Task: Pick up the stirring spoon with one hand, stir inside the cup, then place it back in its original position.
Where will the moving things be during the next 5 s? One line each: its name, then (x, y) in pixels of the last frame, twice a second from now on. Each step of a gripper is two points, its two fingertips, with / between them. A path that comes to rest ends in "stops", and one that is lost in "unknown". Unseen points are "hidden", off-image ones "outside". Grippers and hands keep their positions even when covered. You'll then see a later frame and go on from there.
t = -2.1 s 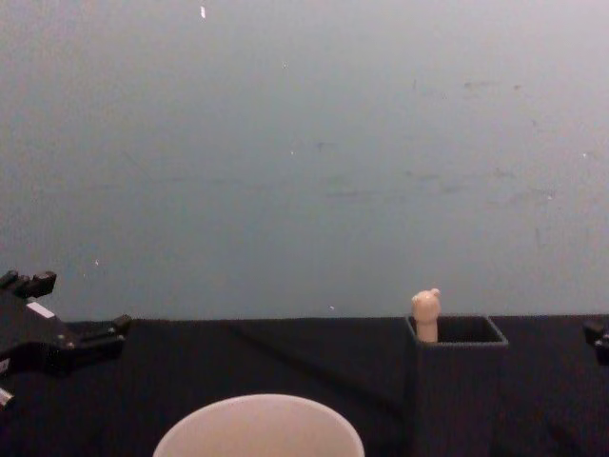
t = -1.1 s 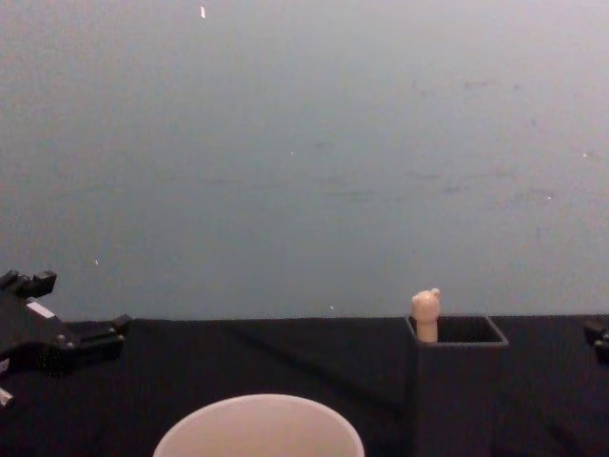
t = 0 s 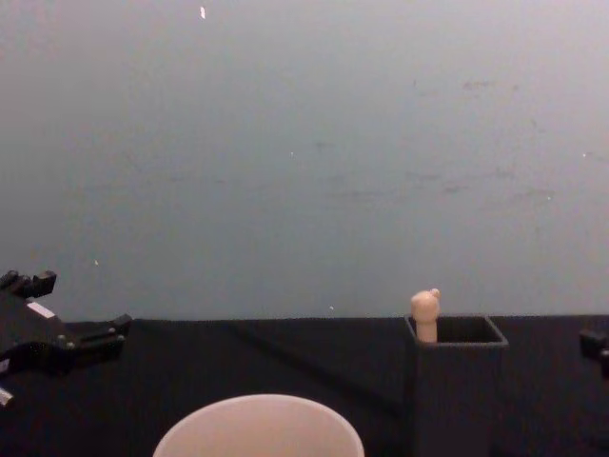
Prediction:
spoon with bear-shaped wooden handle: (429, 389) (429, 389) (429, 389) (429, 389) (429, 389) (429, 389) (429, 389) (433, 388) (436, 384) (441, 367) (450, 334)
robot's right gripper: (590, 340)/outside (526, 353)/(583, 299) (455, 358)/(512, 302) (402, 348)/(461, 296) (384, 344)/(443, 294) (379, 345)/(438, 295) (385, 339)/(432, 300) (401, 327)/(420, 311) (407, 324)/(418, 315) (408, 305)/(420, 296) (424, 266)/(435, 258)

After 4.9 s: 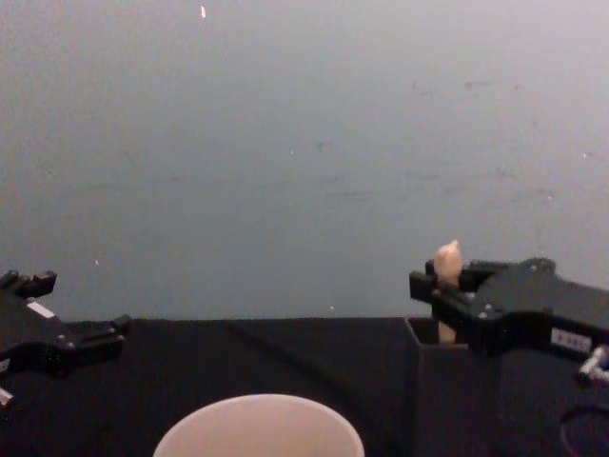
spoon with bear-shaped wooden handle: (446, 347) (464, 283) (479, 236) (437, 223) (388, 223) (319, 275) (290, 329) (284, 370) (286, 396) (297, 411) (286, 429)
robot's right gripper: (417, 283)/(429, 275) (443, 215)/(455, 209) (462, 165)/(474, 161) (455, 110)/(468, 107) (368, 143)/(381, 139) (293, 194)/(307, 188) (266, 245)/(279, 238) (259, 293)/(273, 285) (260, 318)/(274, 309) (271, 326)/(285, 316) (262, 347)/(275, 336)

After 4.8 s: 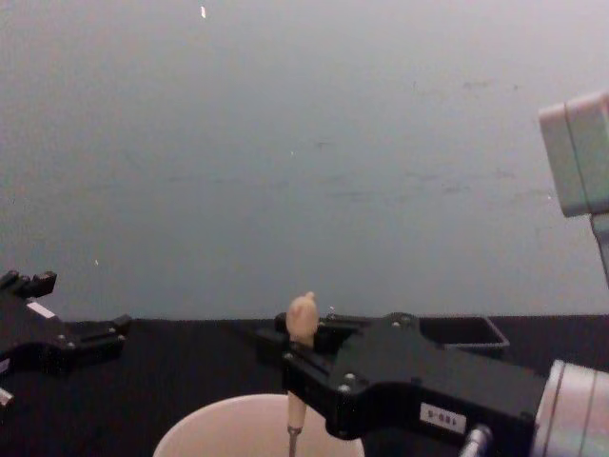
spoon with bear-shaped wooden handle: (296, 422) (272, 441) (238, 428) (252, 416) (279, 403) (297, 405) (264, 420) (234, 424) (265, 402) (291, 390) (290, 413)
robot's right gripper: (268, 338)/(281, 328) (241, 357)/(255, 345) (205, 349)/(220, 337) (212, 330)/(227, 320) (252, 316)/(266, 306) (268, 326)/(282, 316) (241, 342)/(255, 331) (202, 344)/(217, 333) (232, 319)/(246, 310) (272, 316)/(285, 307) (276, 328)/(289, 318)

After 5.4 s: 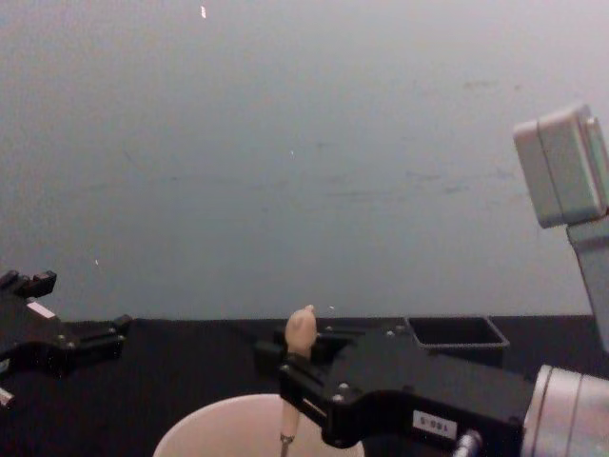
spoon with bear-shaped wooden handle: (288, 431) (266, 425) (250, 416) (273, 397) (292, 399) (289, 416) (280, 435) (283, 420) (285, 404) (288, 388) (290, 406)
robot's right gripper: (266, 350)/(280, 339) (237, 348)/(251, 336) (225, 337)/(239, 326) (249, 318)/(263, 308) (272, 323)/(285, 313) (277, 335)/(291, 325) (257, 352)/(270, 340) (228, 345)/(242, 334) (230, 325)/(244, 314) (265, 314)/(278, 305) (267, 328)/(280, 318)

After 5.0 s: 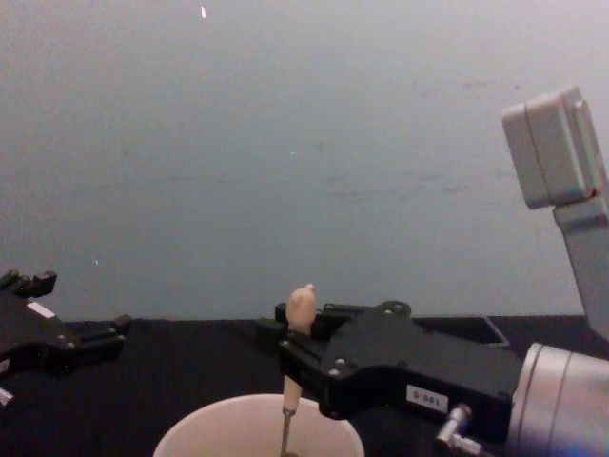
spoon with bear-shaped wooden handle: (290, 406) (293, 366) (306, 278) (377, 205) (442, 188) (465, 239) (458, 287) (446, 333) (443, 348) (430, 367) (426, 371)
robot's right gripper: (267, 328)/(280, 318) (268, 303)/(281, 293) (283, 201)/(296, 193) (341, 91)/(355, 86) (435, 112)/(448, 107) (451, 171)/(464, 165) (439, 220)/(451, 214) (426, 267)/(438, 261) (422, 282)/(434, 275) (416, 282)/(437, 271) (399, 289)/(450, 262)

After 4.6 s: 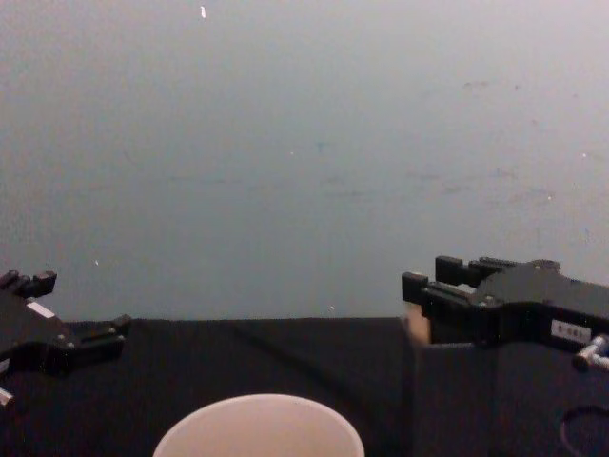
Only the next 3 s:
robot's right gripper: (412, 283)/(439, 268) (396, 290)/(453, 261) (398, 273)/(462, 243) (500, 258)/(577, 234) (507, 356)/(580, 328) stops

